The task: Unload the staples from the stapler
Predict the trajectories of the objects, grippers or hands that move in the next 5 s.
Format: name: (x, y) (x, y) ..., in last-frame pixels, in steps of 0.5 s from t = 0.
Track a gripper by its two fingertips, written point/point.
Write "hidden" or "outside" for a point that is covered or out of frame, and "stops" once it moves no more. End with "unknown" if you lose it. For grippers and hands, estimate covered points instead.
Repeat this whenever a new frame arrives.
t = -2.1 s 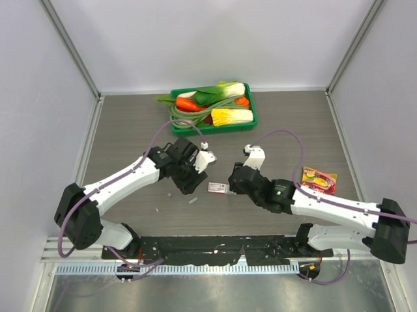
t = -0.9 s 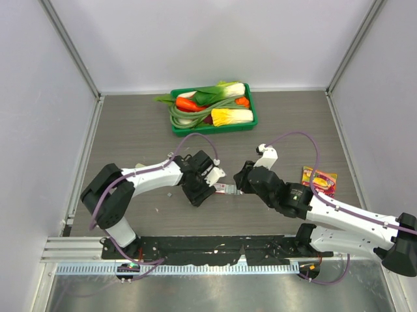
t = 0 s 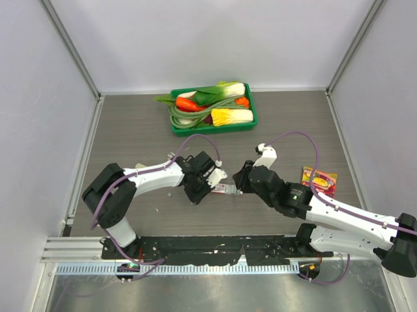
small silver staple strip: hidden (198, 162) (208, 151) (207, 145) (207, 147) (207, 147) (207, 148) hidden hidden hidden hidden
robot's left gripper: (197, 201)/(198, 202) (204, 158)/(205, 160) (209, 147)/(209, 146) (208, 141)/(208, 140) (208, 143)/(207, 142) (208, 144)/(207, 143) (208, 144)/(207, 144) (201, 128)/(207, 130) (185, 154)/(194, 158) (185, 164)/(193, 169) (185, 165)/(193, 170)
robot's right gripper: (234, 176)/(239, 176) (226, 174)/(233, 174) (207, 163)/(214, 161) (207, 156)/(212, 153) (205, 151)/(210, 149) (203, 149)/(206, 148) (204, 149)/(205, 149) (213, 161)/(215, 161) (234, 187)/(237, 187) (238, 190)/(241, 190) (238, 190)/(241, 191)

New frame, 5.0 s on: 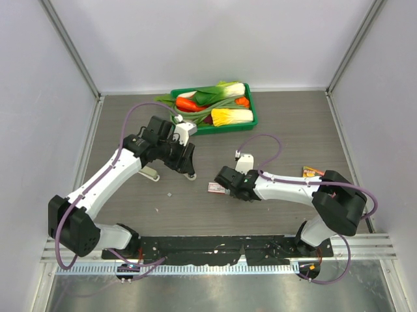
robot's left gripper: (185, 165)/(193, 170) (185, 165)/(193, 170) (185, 165)/(193, 170) (185, 165)/(193, 170) (185, 165)/(193, 170) (185, 165)/(193, 170) (185, 165)/(193, 170) (185, 167)/(193, 172) (185, 167)/(192, 172) (190, 181)/(196, 189) (194, 183)/(199, 191)
robot's right gripper: (238, 190)/(241, 191) (237, 191)/(240, 191) (235, 191)/(240, 191) (234, 190)/(240, 191) (237, 184)/(243, 184) (240, 192)/(240, 192) (237, 196)/(237, 196) (240, 193)/(240, 193) (237, 191)/(239, 191) (249, 189)/(255, 191) (244, 187)/(248, 189)

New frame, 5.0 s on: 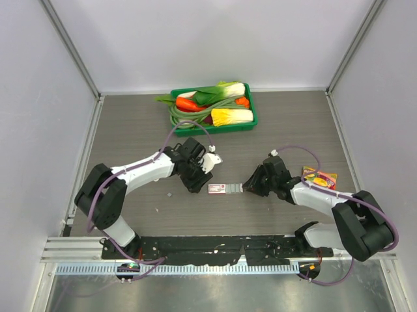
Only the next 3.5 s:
red and white staple box: (225, 189) (225, 189) (225, 188) (222, 187) (218, 188) (215, 188) stops
robot's left gripper: (194, 183)/(199, 191) (198, 184)/(202, 191) (201, 184)/(204, 189) (203, 186)/(206, 191) (204, 186)/(206, 191) (203, 186)/(206, 191) (203, 187)/(205, 192) (198, 170)/(206, 184)
robot's right gripper: (244, 187)/(247, 189) (242, 187)/(244, 188) (241, 187)/(243, 188) (238, 188)/(240, 189) (231, 187)/(233, 187) (223, 186)/(225, 187) (219, 185)/(225, 188) (230, 186)/(243, 191)

